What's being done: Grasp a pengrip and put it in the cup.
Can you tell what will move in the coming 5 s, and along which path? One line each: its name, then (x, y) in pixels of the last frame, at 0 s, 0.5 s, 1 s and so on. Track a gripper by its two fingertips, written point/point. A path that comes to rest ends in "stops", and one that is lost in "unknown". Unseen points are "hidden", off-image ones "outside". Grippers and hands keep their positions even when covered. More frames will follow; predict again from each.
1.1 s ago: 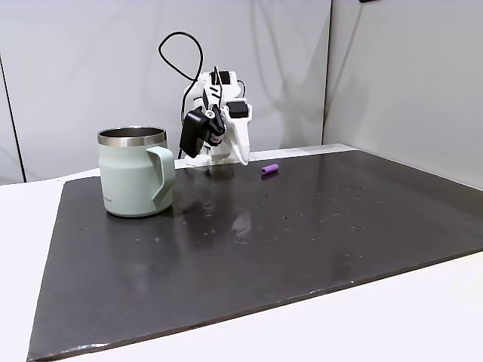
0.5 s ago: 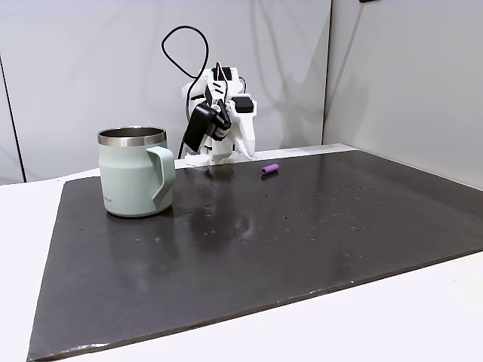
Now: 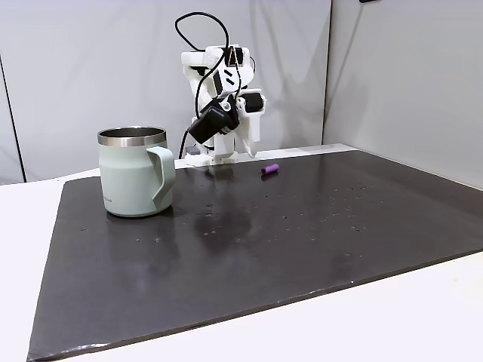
purple pen grip: (270, 169) (270, 169) (270, 169) (270, 169) (270, 169) (271, 166) (266, 147) (227, 117) (166, 102) (136, 113) (132, 135)
white robot gripper: (254, 157)/(251, 155) (263, 152)/(258, 152) (270, 159)/(260, 156) (277, 167)/(262, 161) (281, 173)/(265, 165) (278, 171)/(269, 165) (269, 149)/(262, 145) (229, 118)/(223, 115) (168, 103)/(163, 100) (141, 101)/(134, 101) (142, 102)/(131, 107)

